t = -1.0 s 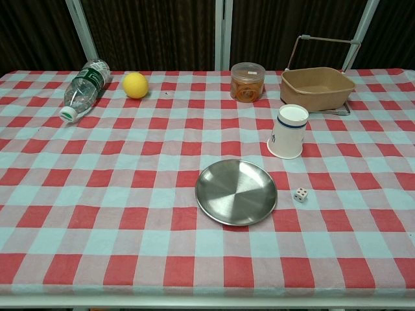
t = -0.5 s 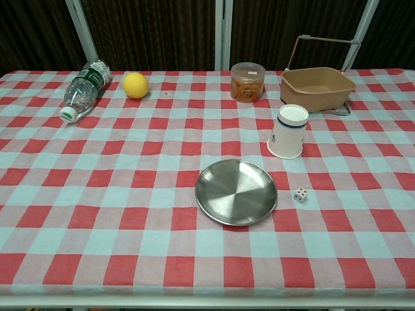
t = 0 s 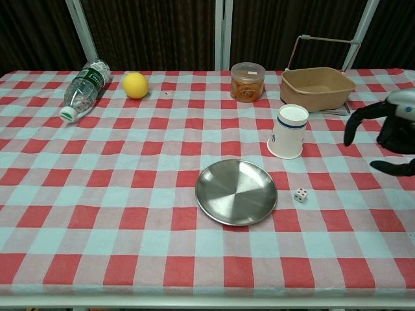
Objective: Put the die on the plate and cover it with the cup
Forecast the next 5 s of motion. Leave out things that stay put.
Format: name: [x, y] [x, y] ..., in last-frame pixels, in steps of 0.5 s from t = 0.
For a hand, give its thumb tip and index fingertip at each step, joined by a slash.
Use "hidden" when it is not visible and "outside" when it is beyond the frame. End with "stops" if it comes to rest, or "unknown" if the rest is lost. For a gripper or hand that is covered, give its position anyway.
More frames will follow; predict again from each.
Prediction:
small white die: [301, 195] [301, 195] [299, 193] [261, 184] [234, 187] [232, 188] [232, 188] [232, 188] [232, 188] hidden hidden
white paper cup with blue stripe: [288, 132] [288, 132] [288, 132] [288, 132] [288, 132] [288, 132] [288, 132] [287, 130] [265, 136] [239, 159] [231, 182]
silver and black robot hand: [371, 164]/[347, 144] [311, 192]/[292, 179] [305, 196]/[294, 186] [265, 188]/[256, 179] [254, 165]/[240, 147] [280, 129]/[268, 101] [293, 129]/[286, 102] [294, 127]/[286, 104] [272, 135]/[258, 111] [247, 160]/[227, 135] [239, 184]/[217, 159]

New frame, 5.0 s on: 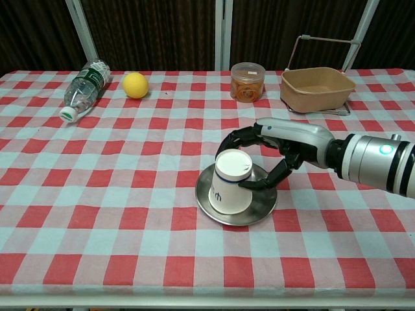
white paper cup with blue stripe: [231, 182] [233, 176] [231, 177] [235, 170] [236, 172] [234, 173] [230, 180] [228, 182] [243, 155] [281, 121] [291, 132]
round steel plate: [236, 192] [236, 192] [236, 192] [235, 193] [237, 187] [231, 187] stops
silver and black robot hand: [239, 184]/[217, 159] [241, 178]/[219, 153] [240, 179]/[217, 155] [242, 172]/[221, 147] [243, 174]/[222, 149] [241, 176]/[220, 150] [238, 183]/[215, 157] [236, 185]/[213, 159] [250, 157]/[230, 132] [292, 118]/[278, 91] [321, 115]/[307, 82]

